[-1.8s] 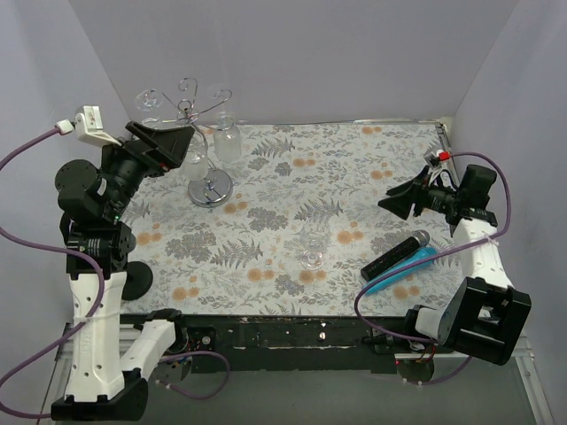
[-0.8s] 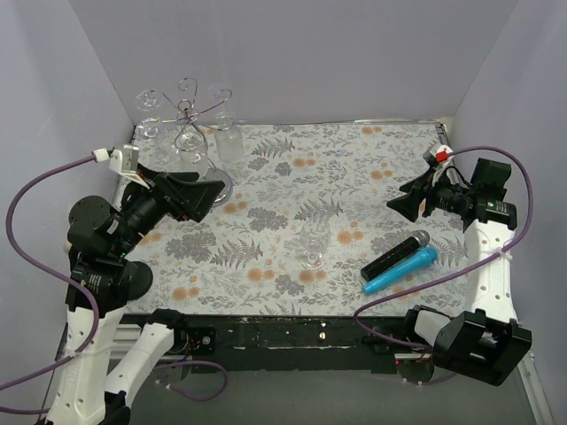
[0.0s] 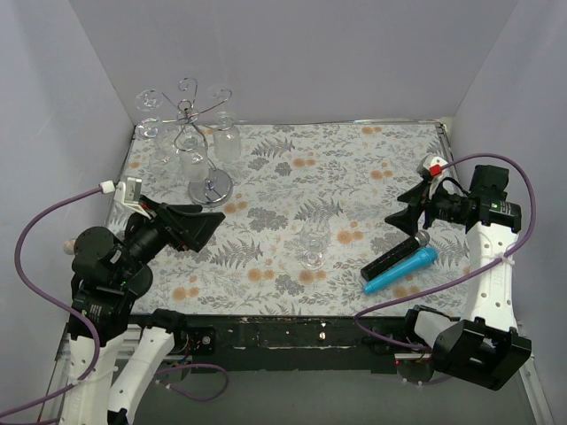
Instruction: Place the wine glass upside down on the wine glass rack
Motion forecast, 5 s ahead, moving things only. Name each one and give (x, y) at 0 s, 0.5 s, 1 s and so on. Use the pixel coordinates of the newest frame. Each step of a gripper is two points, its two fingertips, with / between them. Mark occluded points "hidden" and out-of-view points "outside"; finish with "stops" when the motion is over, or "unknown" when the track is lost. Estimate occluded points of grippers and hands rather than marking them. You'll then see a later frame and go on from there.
robot's left gripper: (202, 206)/(223, 212) (223, 215)/(239, 218) (245, 212)/(258, 215) (270, 222)/(289, 226) (249, 221)/(273, 220) (240, 227)/(266, 225) (237, 230)/(263, 228) (235, 232)/(261, 229) (232, 238)/(258, 234) (230, 241)/(256, 236) (230, 243)/(255, 238)
robot's right gripper: (385, 217)/(397, 198) (364, 226)/(372, 203) (354, 219)/(359, 195) (344, 220)/(350, 195) (333, 213)/(338, 188) (326, 212)/(331, 187) (321, 210)/(326, 185) (321, 210)/(325, 185) (318, 208)/(322, 185) (316, 220)/(318, 202) (316, 222)/(317, 211)

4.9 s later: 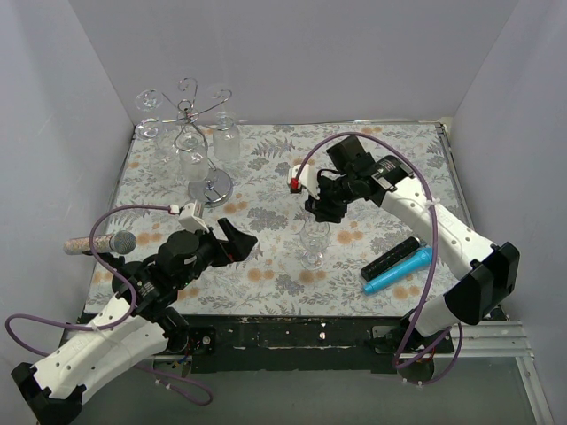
clear wine glass: (314, 241) (315, 240) (316, 240) (316, 239) (316, 233) (324, 222) (327, 220) (329, 209) (331, 197) stops
robot's left gripper: (230, 242)/(255, 237) (229, 243)/(255, 238) (229, 243)/(255, 238) (232, 245)/(256, 239) (238, 247)/(262, 242) (244, 250)/(267, 245) (249, 252)/(271, 247) (255, 254)/(275, 249) (265, 251)/(284, 245) (277, 241)/(292, 235) (287, 240)/(298, 231)
robot's right gripper: (316, 221)/(317, 208) (316, 220)/(316, 214) (316, 218)/(316, 218) (316, 219)/(316, 219) (318, 209)/(318, 209) (330, 196)/(330, 196) (333, 194)/(333, 194) (335, 185)/(335, 185) (339, 170)/(339, 170) (341, 171)/(341, 171) (341, 176)/(341, 176)

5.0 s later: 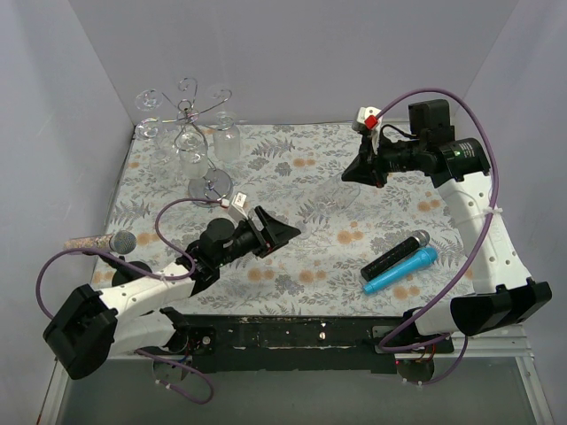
clear wine glass: (331, 199) (331, 199) (331, 200) (329, 204) (322, 209) (310, 215) (303, 224) (302, 229) (304, 232) (307, 235) (313, 225)
robot's left gripper: (287, 240)/(299, 230) (291, 237)/(298, 230) (295, 232)/(298, 229) (295, 233)/(296, 232) (285, 236)/(286, 236) (271, 242)/(272, 241) (260, 246)/(261, 245) (253, 240)/(255, 239) (251, 236)/(252, 236) (254, 224)/(255, 225) (261, 204)/(263, 205)
robot's right gripper: (341, 176)/(341, 176) (340, 176)/(340, 176) (340, 178)/(340, 178) (339, 183)/(339, 183) (338, 193)/(339, 188) (339, 202)/(343, 182) (351, 200)/(357, 178) (364, 192)/(372, 169) (365, 190)/(374, 168) (365, 183)/(374, 163) (360, 175)/(366, 158)

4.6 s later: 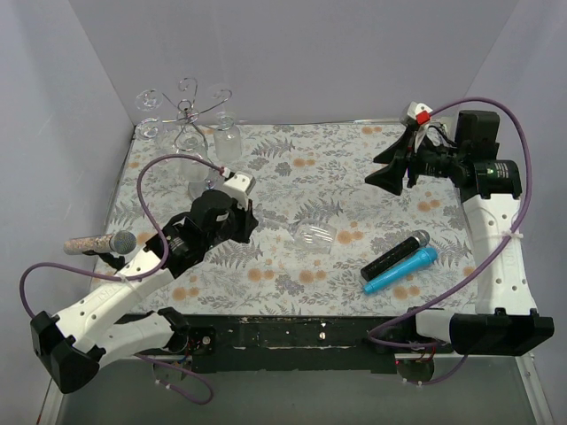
clear wine glass: (307, 236) (315, 222) (322, 208) (329, 201) (328, 201) (328, 202) (327, 203) (327, 203) (328, 199) (330, 194) (330, 192)
robot's left gripper: (254, 220)/(256, 221) (267, 199)/(268, 200) (295, 185)/(297, 187) (306, 182)/(307, 183) (311, 185)/(312, 186) (316, 189)/(317, 191) (318, 193)/(319, 194) (318, 194)/(318, 195) (324, 193)/(323, 200) (324, 193)/(326, 214) (310, 167)/(339, 197)
robot's right gripper: (364, 178)/(373, 160) (359, 176)/(364, 160) (356, 176)/(359, 163) (350, 174)/(351, 170) (342, 178)/(342, 177) (332, 182)/(334, 182) (329, 187)/(330, 189) (328, 188)/(329, 189) (331, 192)/(331, 192) (337, 187)/(337, 187) (340, 185)/(340, 185)

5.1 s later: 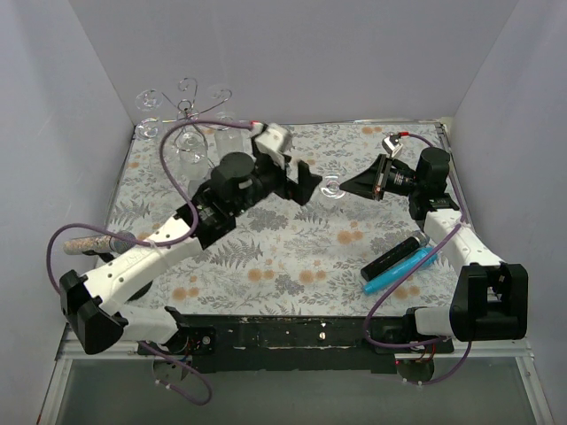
robot's left gripper: (292, 160)/(323, 179) (299, 193)/(318, 185) (292, 202)/(307, 192) (294, 204)/(308, 193) (296, 205)/(310, 194) (297, 205)/(311, 193) (298, 205)/(312, 194) (299, 207)/(313, 195) (301, 208)/(316, 196) (307, 215)/(321, 203) (314, 205)/(326, 195)

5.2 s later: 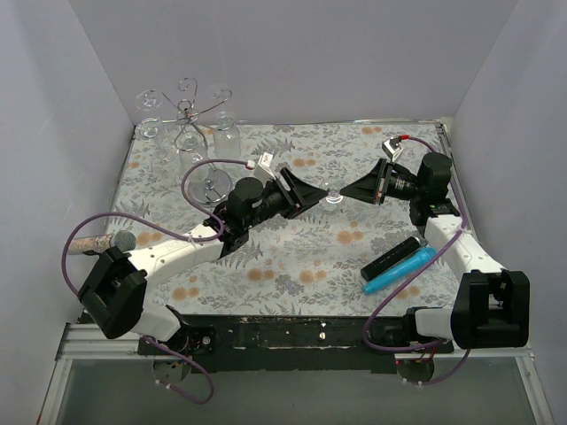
clear wine glass: (331, 196) (331, 196) (331, 196) (329, 197) (314, 197) (307, 200) (307, 187) (308, 164) (308, 143) (290, 107) (250, 63)
robot's left gripper: (317, 200)/(326, 192) (322, 194)/(328, 189) (328, 191)/(328, 190) (322, 194)/(322, 193) (306, 194)/(307, 193) (299, 198)/(300, 198) (297, 185)/(298, 184) (301, 163)/(302, 163) (300, 140)/(301, 140) (283, 104)/(285, 103) (243, 53)/(244, 52)
robot's right gripper: (341, 190)/(341, 190) (341, 189)/(341, 189) (341, 189)/(341, 189) (341, 188)/(342, 192) (346, 202)/(345, 196) (359, 197)/(362, 183) (367, 198)/(375, 183) (366, 206)/(374, 191) (365, 214)/(373, 199) (365, 220)/(373, 206) (365, 226)/(371, 212)

